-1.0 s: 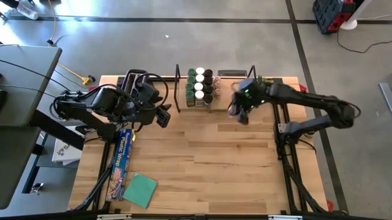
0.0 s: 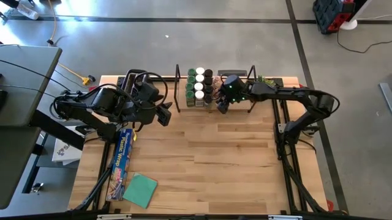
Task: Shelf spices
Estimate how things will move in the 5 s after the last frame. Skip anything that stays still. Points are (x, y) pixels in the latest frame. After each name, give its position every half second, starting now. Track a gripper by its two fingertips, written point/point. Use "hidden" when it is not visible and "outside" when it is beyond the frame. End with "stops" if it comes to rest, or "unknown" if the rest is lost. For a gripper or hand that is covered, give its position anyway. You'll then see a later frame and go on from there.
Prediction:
robot's left gripper: (164, 96)/(172, 103) (164, 96)/(172, 103) (164, 97)/(172, 103) (151, 94)/(158, 100) (151, 107)/(151, 107) (155, 107)/(155, 107) (153, 114)/(153, 114) stops
robot's right gripper: (216, 102)/(219, 97) (214, 101)/(218, 95) (218, 93)/(222, 88) (253, 100)/(255, 93) (269, 117)/(269, 114) (254, 118)/(254, 117) (253, 119)/(253, 117) (253, 116)/(253, 115) (256, 119)/(255, 117) (249, 114)/(249, 112) (247, 117)/(247, 114)

